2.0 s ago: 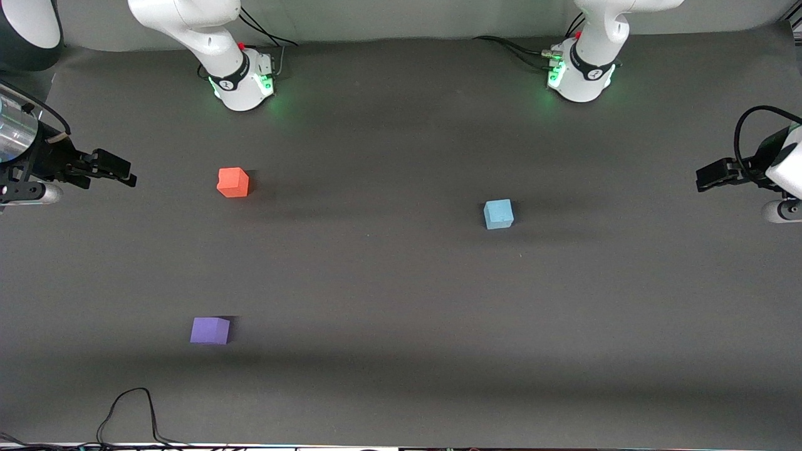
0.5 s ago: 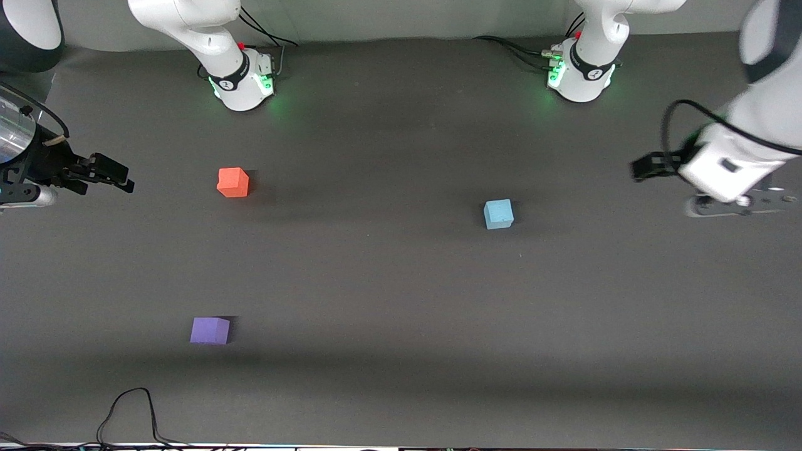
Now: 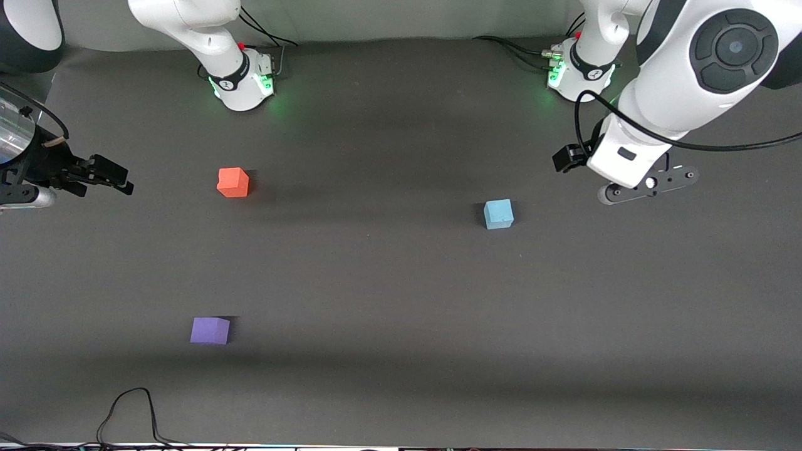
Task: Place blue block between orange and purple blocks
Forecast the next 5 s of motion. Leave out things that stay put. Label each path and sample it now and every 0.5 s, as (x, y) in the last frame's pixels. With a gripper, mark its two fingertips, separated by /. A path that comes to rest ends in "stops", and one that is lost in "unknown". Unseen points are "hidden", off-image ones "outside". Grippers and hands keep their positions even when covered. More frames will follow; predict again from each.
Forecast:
light blue block: (499, 214) (499, 214) (499, 214) (499, 214) hidden hidden hidden (568, 197) (610, 184) (572, 185) hidden
robot's left gripper: (567, 167)/(616, 155) (558, 166)/(606, 154) (513, 198)/(553, 191) (494, 211)/(529, 206) (488, 217)/(520, 212) (486, 221)/(515, 216) (490, 220)/(510, 217) (554, 206)/(578, 202) (607, 187)/(637, 183) (576, 192)/(606, 187) (443, 212)/(470, 205)

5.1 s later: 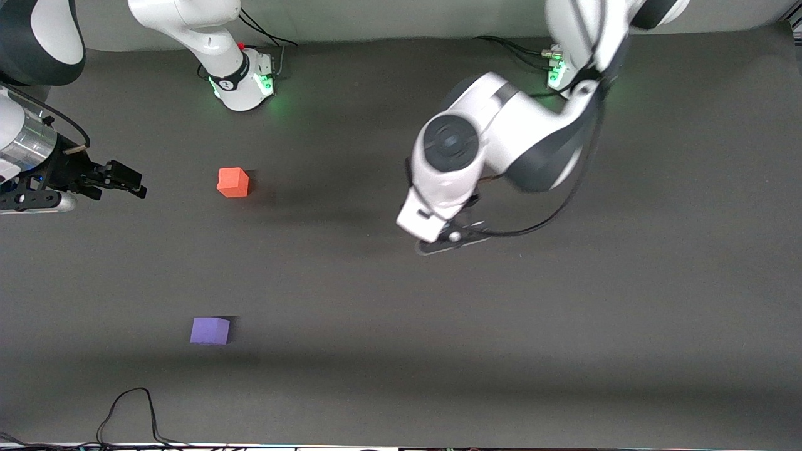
light blue block: hidden hidden (401, 239) (401, 239) (401, 239) (401, 239) (401, 239) (401, 240) (403, 241) (369, 245) (289, 243)
robot's left gripper: (427, 220)/(452, 213) (400, 251)/(421, 246) (388, 245)/(408, 240) (403, 250)/(438, 241) (496, 260)/(540, 251) (618, 231)/(668, 223) (678, 196)/(733, 190) (697, 191)/(751, 186) stops
robot's right gripper: (102, 196)/(143, 194) (100, 197)/(140, 195) (101, 199)/(143, 197) (109, 203)/(151, 200) (193, 206)/(236, 203) (297, 236)/(337, 235) (368, 251)/(403, 247) (387, 248)/(420, 243) (392, 244)/(417, 242) (372, 247)/(392, 246) (263, 246)/(284, 246)

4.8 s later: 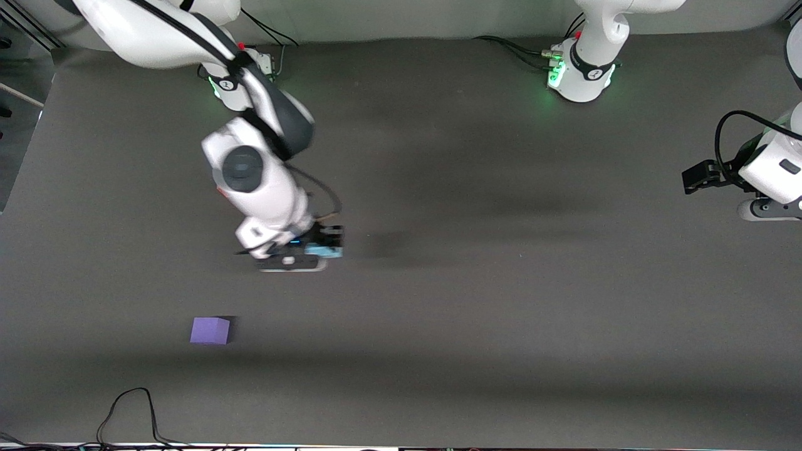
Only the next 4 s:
light blue block: (326, 243) (228, 242) (226, 247) stops
robot's right gripper: (308, 249)/(331, 248) (216, 246)/(237, 247) (208, 252)/(227, 253) (209, 256)/(233, 256) (181, 249)/(215, 249) (105, 205)/(150, 205) (77, 183)/(126, 182) (84, 188)/(132, 186) (84, 188)/(132, 186)

